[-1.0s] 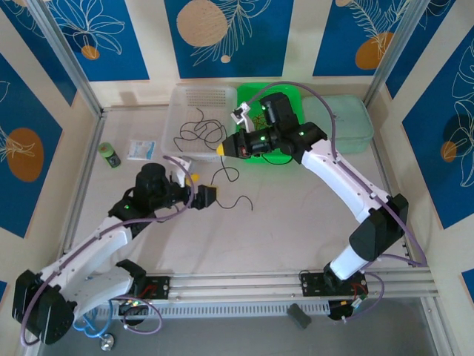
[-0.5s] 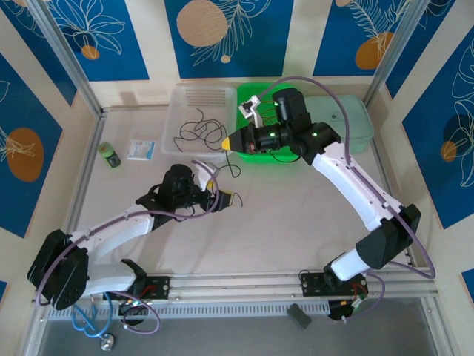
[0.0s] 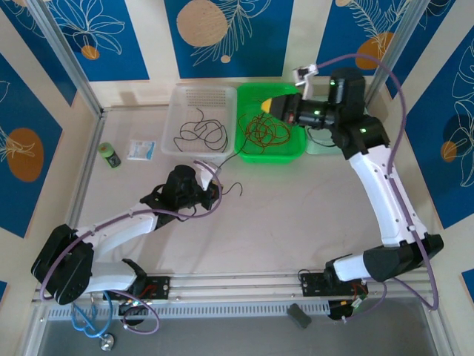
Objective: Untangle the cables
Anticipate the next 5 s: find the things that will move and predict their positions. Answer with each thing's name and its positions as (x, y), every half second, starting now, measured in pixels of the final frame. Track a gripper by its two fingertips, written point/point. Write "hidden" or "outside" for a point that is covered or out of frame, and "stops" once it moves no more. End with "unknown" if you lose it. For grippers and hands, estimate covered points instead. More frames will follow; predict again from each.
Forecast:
thin black cable: (236, 159) (227, 140) (219, 120) (215, 116) (211, 121) (209, 129) (207, 133) stops
robot's left gripper: (222, 187)/(222, 187) (222, 172)/(223, 173) (205, 116)/(206, 116) (191, 121)/(199, 124) (184, 124)/(209, 134) (164, 126)/(193, 135) (148, 130)/(180, 137) (137, 155)/(168, 160) (134, 178)/(161, 179) (131, 171)/(157, 170) (142, 168)/(167, 170)
robot's right gripper: (263, 106)/(263, 106) (277, 88)/(277, 88) (239, 85)/(239, 85) (232, 68)/(232, 68) (217, 68)/(217, 68) (204, 99)/(205, 99) (189, 128)/(201, 129) (208, 119)/(226, 118) (298, 156)/(316, 159) (321, 176)/(338, 179) (300, 163)/(323, 162)

